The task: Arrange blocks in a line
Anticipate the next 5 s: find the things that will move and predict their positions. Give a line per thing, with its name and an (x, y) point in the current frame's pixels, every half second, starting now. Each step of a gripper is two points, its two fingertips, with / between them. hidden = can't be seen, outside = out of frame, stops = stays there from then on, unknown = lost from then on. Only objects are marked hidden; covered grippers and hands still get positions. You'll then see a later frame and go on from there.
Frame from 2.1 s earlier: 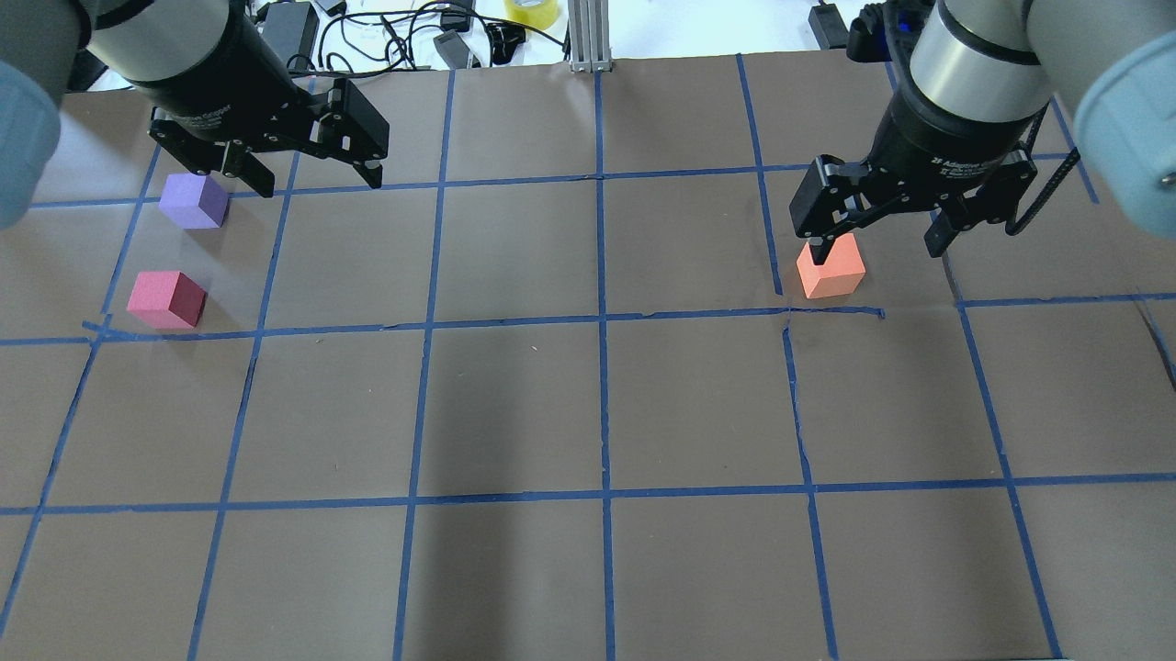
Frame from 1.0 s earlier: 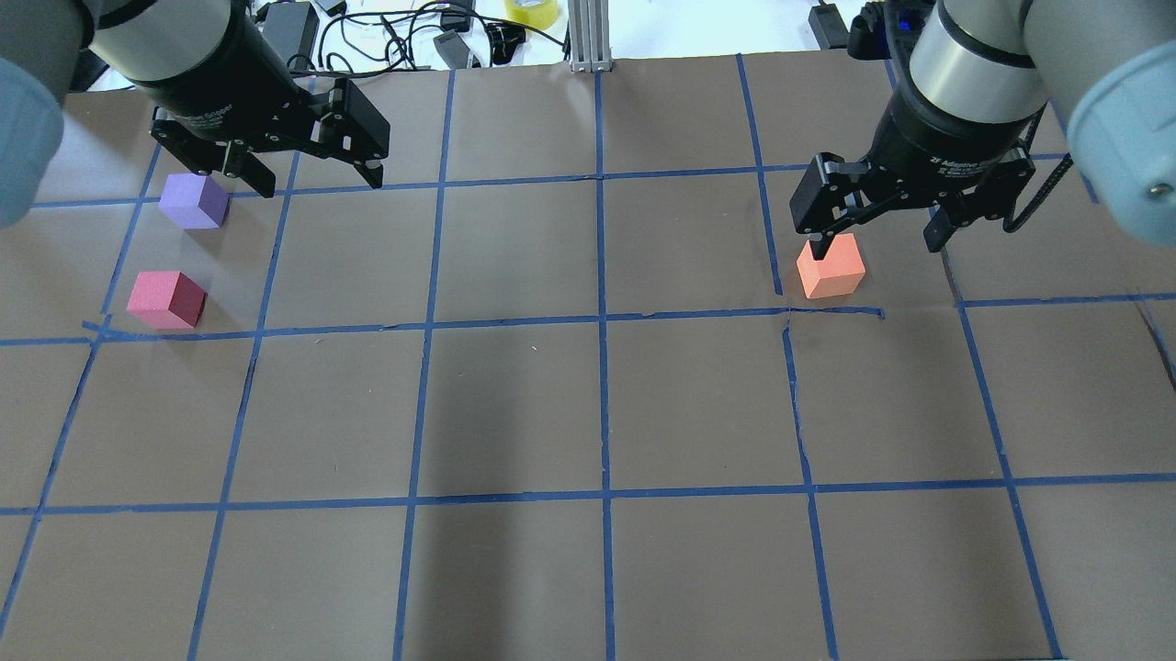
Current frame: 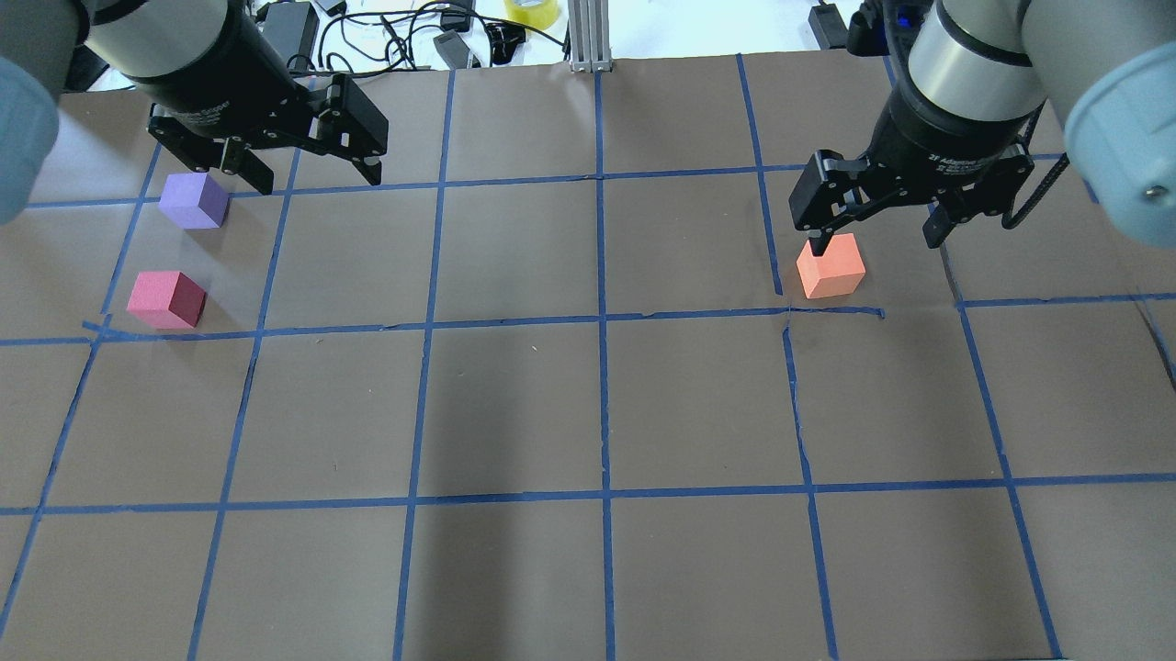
robot's right gripper: (820, 245)/(925, 238) (821, 246)/(925, 238) (820, 238)/(922, 229) (832, 238)/(928, 232) (845, 205)/(925, 188) (824, 208)/(894, 191) (821, 229)/(886, 214) (816, 243)/(879, 230) (809, 258)/(869, 247) (805, 262)/(861, 251) (812, 256)/(850, 250)

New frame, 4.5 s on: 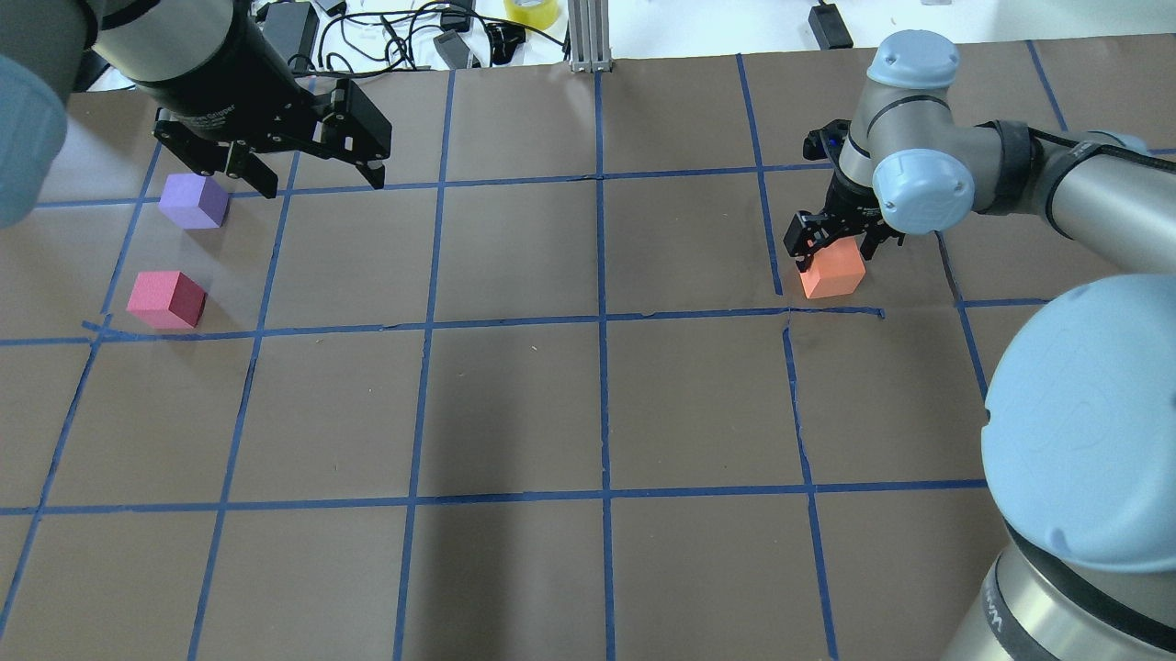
orange block: (831, 266) (832, 253) (797, 238) (695, 221) (602, 224) (549, 233) stops
robot's left gripper: (279, 189)/(377, 179) (279, 189)/(376, 179) (279, 190)/(376, 180) (278, 189)/(376, 180) (280, 191)/(377, 181) (280, 191)/(377, 181) (280, 191)/(378, 181) (283, 191)/(380, 182) (284, 193)/(381, 183) (306, 198)/(404, 192) (314, 197)/(411, 191)
robot's right gripper: (805, 262)/(860, 252) (812, 256)/(850, 250) (783, 225)/(822, 220) (676, 208)/(716, 211) (588, 210)/(627, 215) (539, 222)/(577, 225) (526, 225)/(573, 228) (510, 201)/(574, 207) (571, 142)/(645, 148) (710, 128)/(793, 124) (793, 149)/(880, 144)

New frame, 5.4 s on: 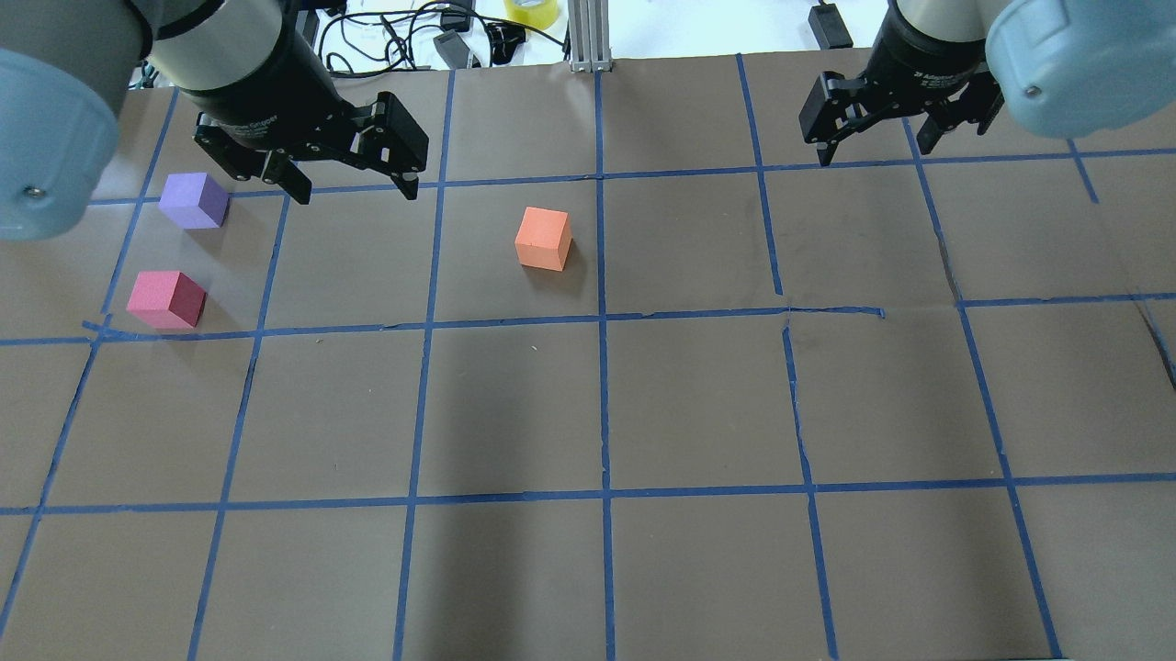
orange block: (544, 239) (544, 239) (544, 239) (544, 239) (544, 239) (522, 229) (455, 202) (388, 174) (321, 155) (255, 158) (197, 167)
robot's left gripper: (313, 196)/(410, 191) (327, 176)/(421, 169) (386, 158)/(470, 151) (484, 186)/(550, 184) (509, 209)/(569, 210) (520, 219)/(569, 221) (522, 200)/(555, 202) (426, 153)/(459, 151) (299, 140)/(330, 131) (221, 146)/(252, 138) (175, 156)/(207, 151)
robot's right gripper: (826, 156)/(917, 146) (839, 196)/(934, 183) (829, 199)/(925, 187) (802, 210)/(897, 198) (805, 217)/(900, 206) (808, 219)/(903, 207) (807, 225)/(902, 213) (809, 225)/(904, 212) (810, 223)/(905, 209) (815, 224)/(910, 211) (819, 220)/(914, 205)

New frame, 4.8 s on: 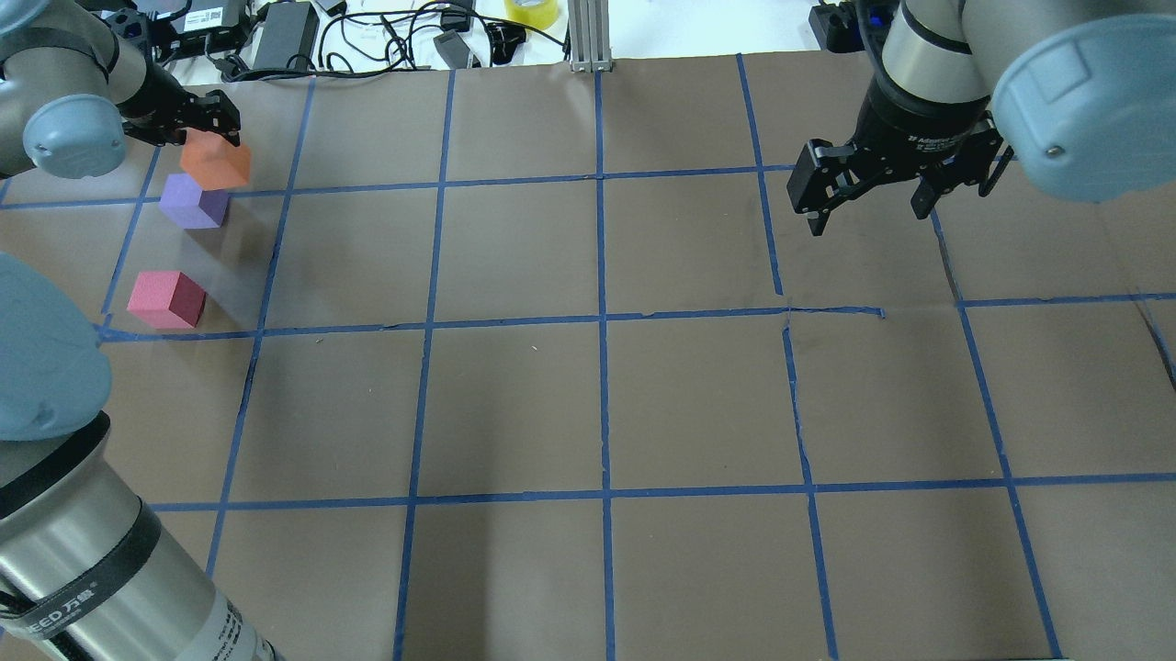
orange block: (215, 160) (168, 180) (161, 194) (158, 207) (154, 218) (160, 232) (165, 238) (172, 245) (177, 250) stops
robot's left gripper: (193, 148)/(224, 142) (155, 168)/(186, 164) (147, 182)/(178, 178) (149, 197)/(179, 193) (146, 210)/(177, 206) (152, 220)/(183, 215) (159, 226)/(189, 223) (167, 234)/(196, 231) stops
robot's right gripper: (820, 224)/(915, 209) (815, 209)/(910, 196) (816, 215)/(911, 201) (803, 217)/(897, 206) (800, 234)/(893, 225) (806, 226)/(901, 218) (816, 213)/(913, 203) stops

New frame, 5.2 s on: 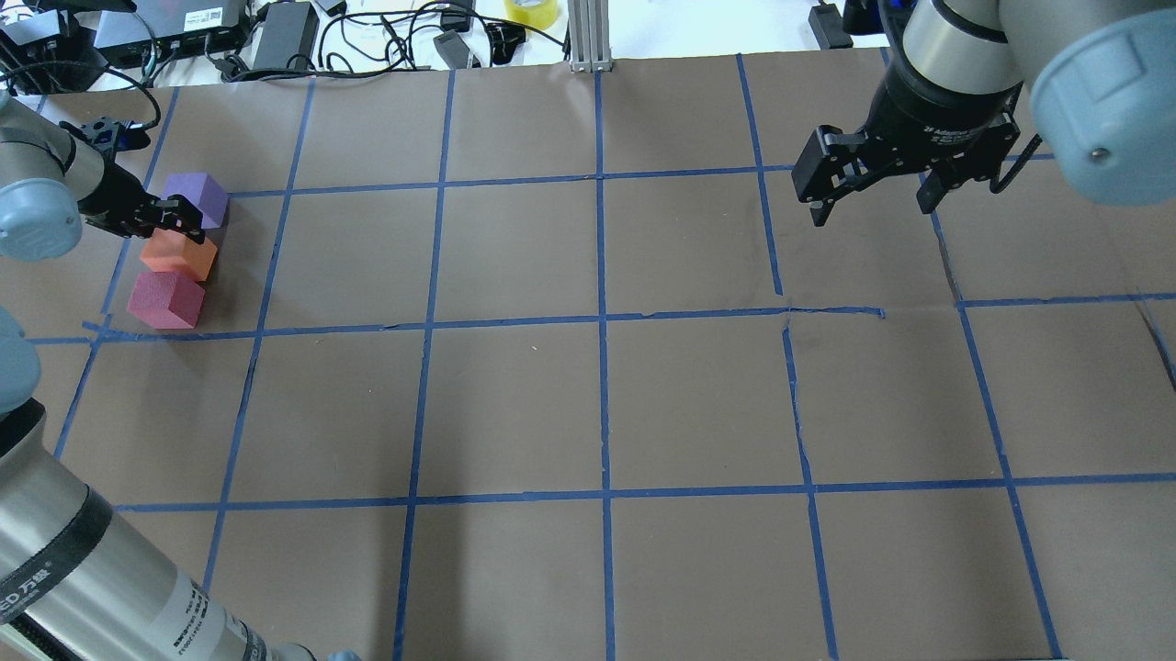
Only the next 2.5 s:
robot's left gripper: (172, 241)/(201, 238) (171, 241)/(202, 238) (160, 241)/(207, 236) (149, 228)/(203, 224) (125, 198)/(190, 195) (241, 146)/(324, 149)

